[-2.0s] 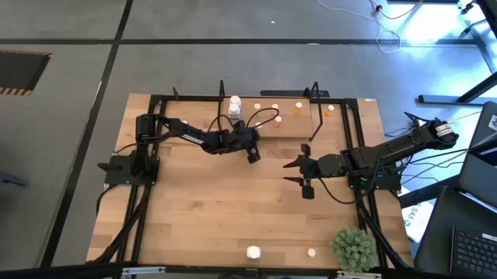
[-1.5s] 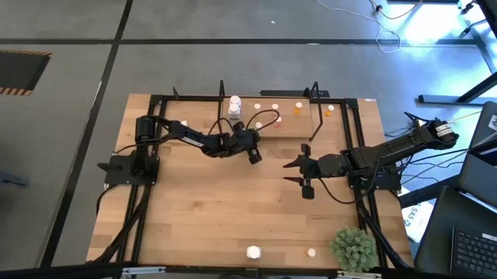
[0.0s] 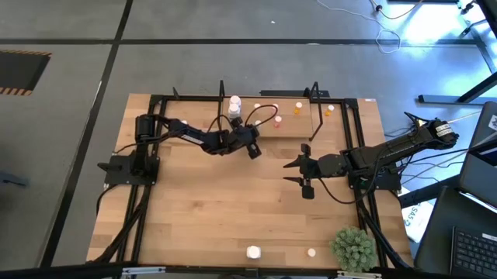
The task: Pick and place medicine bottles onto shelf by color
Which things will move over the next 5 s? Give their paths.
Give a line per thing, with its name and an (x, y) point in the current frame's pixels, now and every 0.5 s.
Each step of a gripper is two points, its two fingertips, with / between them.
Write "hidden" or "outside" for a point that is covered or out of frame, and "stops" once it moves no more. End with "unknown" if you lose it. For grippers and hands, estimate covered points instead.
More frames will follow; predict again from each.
robot's left gripper: (258, 132)/(258, 132) (259, 130)/(259, 130) (257, 126)/(257, 126) (259, 131)/(259, 131) (248, 146)/(248, 146) (229, 151)/(229, 151) (218, 160)/(218, 160) (215, 179)/(215, 179) (209, 193)/(209, 193) (207, 197)/(207, 197) (207, 197)/(207, 197)
robot's right gripper: (283, 178)/(283, 167) (283, 178)/(283, 167) (283, 178)/(283, 167) (283, 175)/(283, 164) (282, 173)/(283, 163) (283, 178)/(282, 168) (291, 191)/(289, 182) (284, 221)/(282, 213) (272, 241)/(268, 229) (258, 250)/(253, 238) (257, 252)/(252, 240)

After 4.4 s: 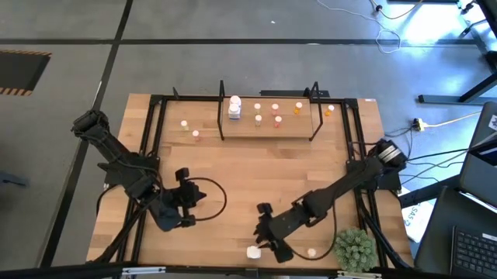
robot's right gripper: (259, 248)/(255, 236) (257, 252)/(252, 240) (260, 255)/(254, 243) (259, 256)/(253, 244) (259, 258)/(253, 247) (256, 257)/(250, 246) stops

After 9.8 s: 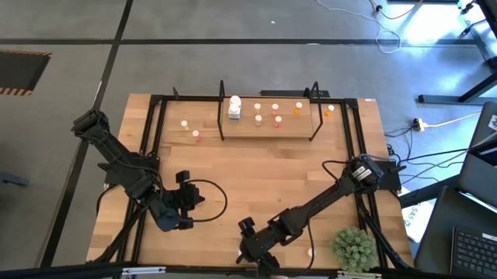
large white medicine bottle: (245, 256) (245, 255) hidden hidden hidden hidden hidden hidden (231, 137) (234, 130) (237, 125)
robot's left gripper: (206, 201)/(206, 201) (205, 201)/(205, 201) (205, 202)/(205, 202) (205, 202)/(205, 202) (205, 202)/(205, 202) (205, 202)/(205, 202) (205, 202)/(205, 202) (204, 193)/(204, 193) (202, 166)/(202, 166) (200, 155)/(200, 155) (201, 148)/(201, 148)
robot's right gripper: (249, 261)/(241, 246) (248, 259)/(241, 244) (248, 258)/(241, 243) (247, 255)/(242, 245) (244, 251)/(240, 240) (238, 239)/(234, 228) (233, 212)/(229, 202) (231, 176)/(228, 167) (232, 143)/(229, 135) (234, 131)/(230, 122) (237, 128)/(234, 120)

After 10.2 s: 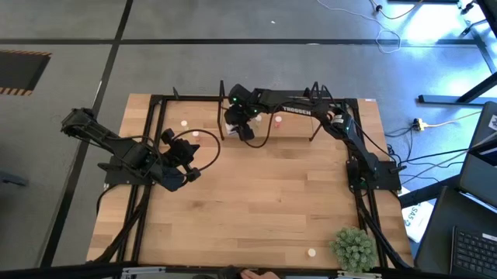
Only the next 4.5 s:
robot's right gripper: (232, 130)/(229, 121) (230, 129)/(229, 119) (229, 127)/(230, 117) (229, 127)/(231, 117) (229, 127)/(231, 116) (228, 128)/(231, 116) (232, 122)/(235, 110) (241, 115)/(246, 102) (266, 130)/(273, 117) (288, 174)/(290, 158)

